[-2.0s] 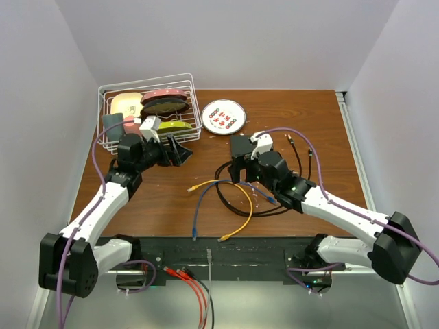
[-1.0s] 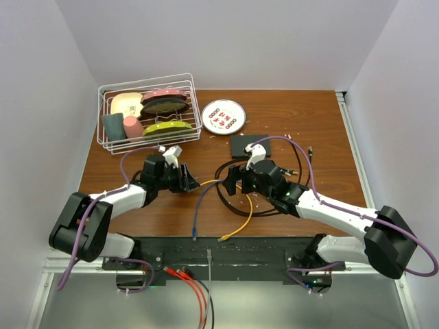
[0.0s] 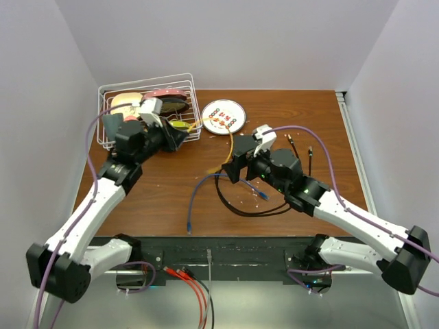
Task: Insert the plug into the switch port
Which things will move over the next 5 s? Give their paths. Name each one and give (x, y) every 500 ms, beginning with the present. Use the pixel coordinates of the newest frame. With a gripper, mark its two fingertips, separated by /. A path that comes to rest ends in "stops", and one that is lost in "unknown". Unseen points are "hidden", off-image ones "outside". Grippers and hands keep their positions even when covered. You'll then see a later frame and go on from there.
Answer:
yellow ethernet cable: (214, 139) (214, 160) (221, 181) (226, 192) (220, 201) (212, 208) (212, 212) (213, 209) (211, 208) (212, 206) (213, 204)
robot's left gripper: (187, 132)/(187, 132) (188, 146)/(188, 146) (201, 171)/(201, 171) (204, 172)/(204, 172) (204, 175)/(204, 175) (201, 171)/(203, 172) (196, 157)/(206, 162) (201, 160)/(208, 164) (216, 168)/(216, 168) (215, 163)/(215, 163) (214, 164)/(214, 164)
robot's right gripper: (223, 165)/(243, 155) (224, 168)/(244, 156) (213, 183)/(227, 166) (202, 181)/(213, 163) (206, 178)/(208, 174) (206, 179)/(206, 179) (216, 182)/(216, 181) (219, 178)/(219, 178) (218, 178)/(218, 178) (215, 177)/(229, 167) (213, 179)/(226, 170)

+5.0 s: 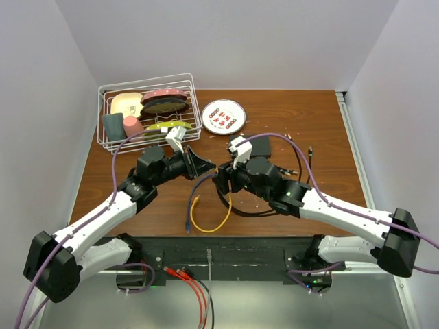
yellow ethernet cable: (213, 204) (213, 204) (213, 204) (211, 202) (218, 193) (245, 176) (245, 176) (244, 177) (241, 184) (228, 194) (209, 202)
black network switch: (250, 146) (250, 146) (250, 146) (250, 146) (250, 146) (250, 146) (250, 146) (250, 146) (244, 153) (231, 159) (216, 162)
blue ethernet cable: (216, 193) (216, 193) (216, 193) (216, 193) (216, 193) (217, 185) (215, 183) (216, 183) (213, 185) (201, 189) (184, 191)
black cable: (261, 183) (261, 183) (261, 183) (261, 183) (261, 183) (261, 183) (261, 183) (261, 183) (265, 193) (261, 201) (254, 206)
robot's left gripper: (214, 164)/(214, 164) (217, 165)/(217, 165) (217, 166)/(217, 166) (212, 162)/(221, 163) (204, 141)/(220, 142) (213, 137)/(228, 137) (239, 117)/(252, 121) (251, 131)/(262, 136) (240, 145)/(249, 149) (222, 152)/(234, 155) (211, 154)/(226, 158)
robot's right gripper: (213, 178)/(226, 170) (214, 175)/(224, 168) (217, 172)/(219, 171) (221, 169)/(222, 168) (230, 163)/(231, 163) (271, 149)/(272, 149) (270, 152)/(270, 152) (270, 155)/(271, 156) (267, 166)/(268, 166) (243, 172)/(244, 172) (225, 184)/(226, 184)

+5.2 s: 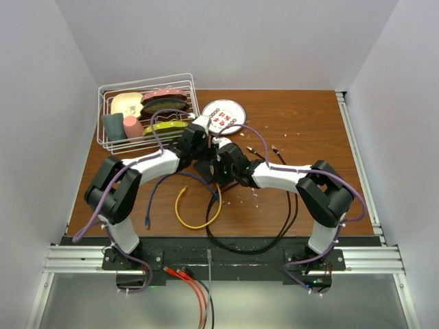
yellow ethernet cable: (201, 206) (200, 205) (210, 208) (209, 208) (204, 206) (206, 205) (210, 204) (213, 205) (213, 205) (214, 207) (214, 209)
robot's left gripper: (199, 150)/(216, 153) (195, 154)/(212, 157) (200, 161)/(214, 163) (214, 161)/(223, 164) (225, 162)/(225, 162) (226, 160)/(226, 161) (209, 159)/(222, 161) (191, 158)/(206, 158) (186, 159)/(201, 158) (188, 159)/(202, 159) (190, 160)/(204, 160)
robot's right gripper: (214, 179)/(215, 178) (219, 177)/(219, 177) (226, 181)/(226, 180) (223, 179)/(224, 178) (220, 179)/(221, 178) (222, 176)/(223, 176) (226, 176)/(227, 175) (224, 179)/(224, 179) (225, 181)/(225, 180) (225, 183)/(225, 182) (226, 187)/(227, 186)

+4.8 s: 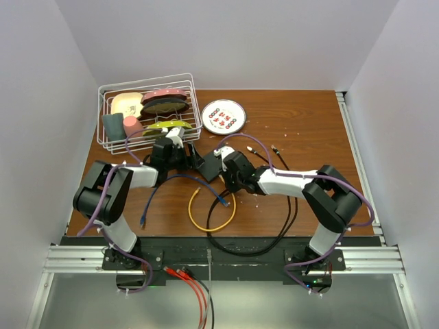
robot's left gripper: (190, 160)/(203, 159) (192, 158)/(205, 158) (197, 150)/(208, 151) (208, 152)/(217, 155) stops
robot's right gripper: (227, 186)/(227, 185) (225, 189)/(226, 188) (225, 189)/(226, 189) (225, 190)/(226, 190) (224, 189)/(224, 189) (224, 189)/(224, 188) (223, 189)/(223, 188) (219, 189)/(220, 189) stops

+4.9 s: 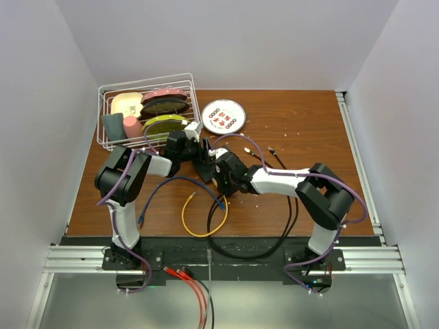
yellow ethernet cable: (206, 212) (206, 213) (206, 214) (204, 213) (203, 212) (202, 211) (202, 210) (202, 209) (202, 208) stops
robot's right gripper: (219, 190)/(220, 190) (219, 191)/(220, 191) (220, 192)/(220, 192) (219, 191)/(220, 190) (218, 190)/(218, 190) (216, 189)/(216, 189) (216, 187)/(217, 187) (216, 186)/(217, 186) (216, 183)/(216, 182) stops

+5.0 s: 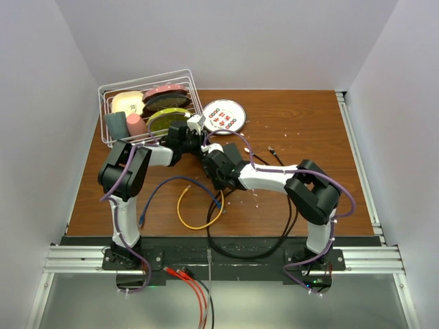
blue ethernet cable: (177, 193) (177, 193) (177, 193) (177, 193) (177, 193) (177, 193) (177, 193) (179, 190) (186, 184) (225, 188) (254, 191)
robot's left gripper: (211, 153)/(216, 154) (211, 153)/(215, 154) (210, 152)/(215, 154) (206, 151)/(211, 153) (199, 153)/(203, 154) (183, 161)/(194, 163) (177, 151)/(194, 153) (169, 149)/(187, 150) (164, 146)/(181, 147) (167, 149)/(184, 150) (182, 169)/(194, 171)
robot's right gripper: (217, 181)/(218, 181) (217, 181)/(217, 180) (216, 180)/(217, 180) (215, 180)/(215, 180) (216, 182)/(220, 181) (214, 177)/(233, 172) (200, 194)/(215, 186) (207, 191)/(208, 190) (214, 164)/(214, 164) (271, 190)/(271, 190) (259, 188)/(284, 188)

